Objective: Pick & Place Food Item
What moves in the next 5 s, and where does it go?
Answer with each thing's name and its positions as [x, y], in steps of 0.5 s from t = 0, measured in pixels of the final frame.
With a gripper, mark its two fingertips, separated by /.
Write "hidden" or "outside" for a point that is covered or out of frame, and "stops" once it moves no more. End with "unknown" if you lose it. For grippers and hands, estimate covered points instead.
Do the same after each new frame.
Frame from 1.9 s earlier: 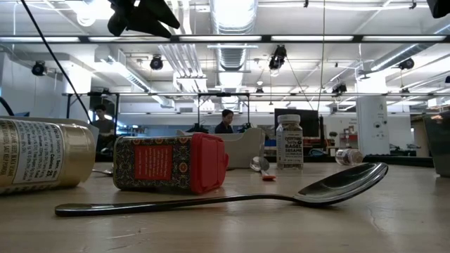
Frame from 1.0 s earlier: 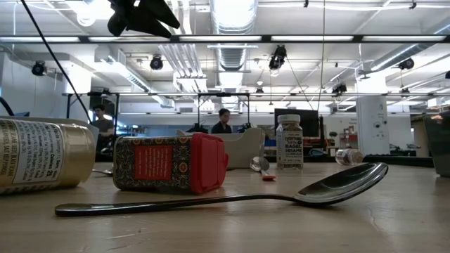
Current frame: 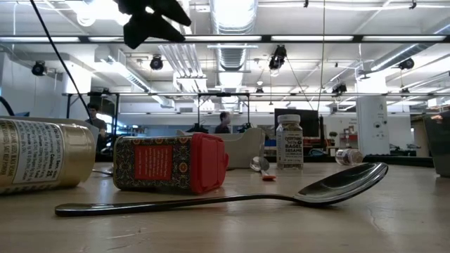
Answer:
silver metal spoon: [83, 172] [83, 172] [83, 172] [83, 172] [83, 172] [83, 172] [83, 172] [83, 172] [83, 171] [86, 160] [117, 122]
white plastic caddy: [42, 145] [42, 145] [42, 145] [42, 145] [42, 145] [42, 145] [42, 145] [47, 143] [54, 140] [48, 145] [49, 145]
robot's left gripper: [184, 40]/[189, 25] [161, 77]/[169, 67] [150, 117]/[154, 111] [98, 130]/[108, 126] [82, 157]/[88, 160] [83, 163]/[84, 167] [86, 167]/[86, 170] [80, 179]/[79, 183] [81, 180]/[81, 180] [97, 161]/[97, 161] [118, 128]/[118, 128]
robot's right gripper: outside outside/[358, 3] outside/[355, 1] outside/[358, 5] outside/[360, 6] stops

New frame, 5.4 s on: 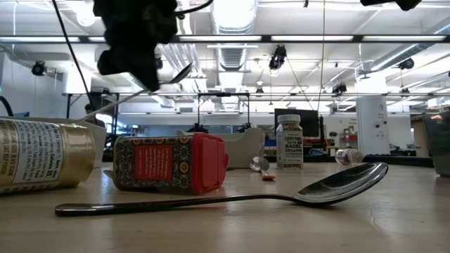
silver metal spoon: [142, 91] [179, 73] [196, 70] [207, 71] [207, 73] [215, 74] [229, 91] [231, 105] [225, 114] [219, 124] hidden
robot's left gripper: [155, 91]/[155, 91] [191, 70]/[191, 70] [204, 67]/[204, 67] [211, 69]/[211, 69] [207, 74]/[207, 74] [212, 75]/[212, 75] [228, 94]/[228, 94] [233, 106]/[233, 106] [222, 113]/[222, 113] [220, 126]/[220, 126] [220, 138]/[220, 138]

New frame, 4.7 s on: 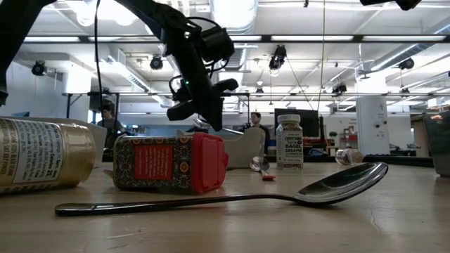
robot's left gripper: [218, 129]/[218, 129] [220, 141]/[220, 141] [214, 146]/[214, 146] [212, 147]/[215, 146] [213, 147]/[216, 145] [224, 117]/[228, 115] [202, 93]/[206, 91] [180, 82]/[185, 78] [132, 94]/[158, 69] [12, 116]/[27, 90] [6, 126]/[22, 111]

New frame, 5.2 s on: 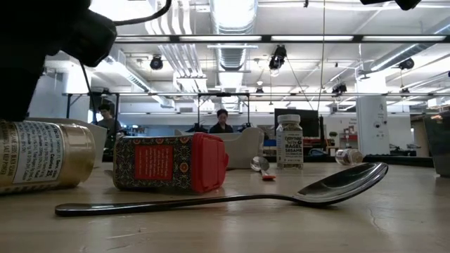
gold cooking spray can: [37, 155] [37, 155] [35, 155] [34, 155] [35, 156] [37, 156] [48, 105] [115, 50] [173, 5] [193, 2] [201, 0]
robot's left gripper: outside/[15, 121] outside/[9, 147] [28, 145]/[47, 134] [57, 151]/[78, 145] [57, 172]/[74, 170] [57, 177]/[76, 176] [80, 128]/[101, 114] [148, 46]/[164, 15] outside outside outside
robot's right gripper: outside/[362, 2] outside/[362, 2] outside/[362, 2] outside/[362, 2] outside/[362, 2] outside/[362, 3] outside/[362, 3] outside/[362, 3] outside outside outside

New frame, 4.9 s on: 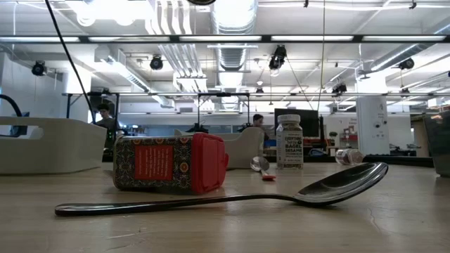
gold cooking spray can: [201, 0] hidden hidden hidden hidden hidden hidden [239, 12] stops
robot's left gripper: outside outside outside outside outside outside outside outside outside outside [222, 0]/outside
robot's right gripper: outside outside outside outside outside outside outside/[210, 15] outside/[212, 22] outside/[209, 23] outside/[206, 23] outside/[207, 27]

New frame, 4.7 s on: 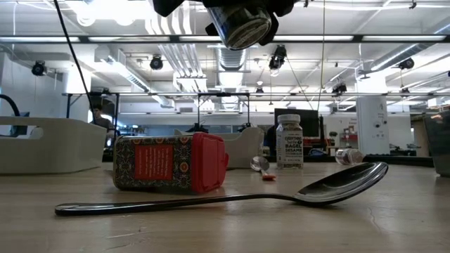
gold cooking spray can: [236, 15] [239, 14] [210, 19] [160, 23] [132, 55] [110, 95] [87, 135] [90, 138] stops
robot's left gripper: [221, 2]/outside outside [204, 13]/outside [158, 19]/[170, 3] [101, 55]/[120, 50] [82, 101]/[102, 102] [83, 122]/[105, 122] [88, 126]/[110, 126] [84, 130]/[106, 129] [73, 136]/[108, 135] [81, 121]/[114, 120]
robot's right gripper: [205, 1]/[207, 28] outside/[204, 23] [205, 8]/[213, 40] [212, 17]/[220, 49] [261, 15]/[251, 54] [278, 4]/[260, 48] [280, 3]/[261, 47] [282, 2]/[262, 47] [282, 2]/[262, 48] [284, 4]/[263, 49] [285, 5]/[264, 49]

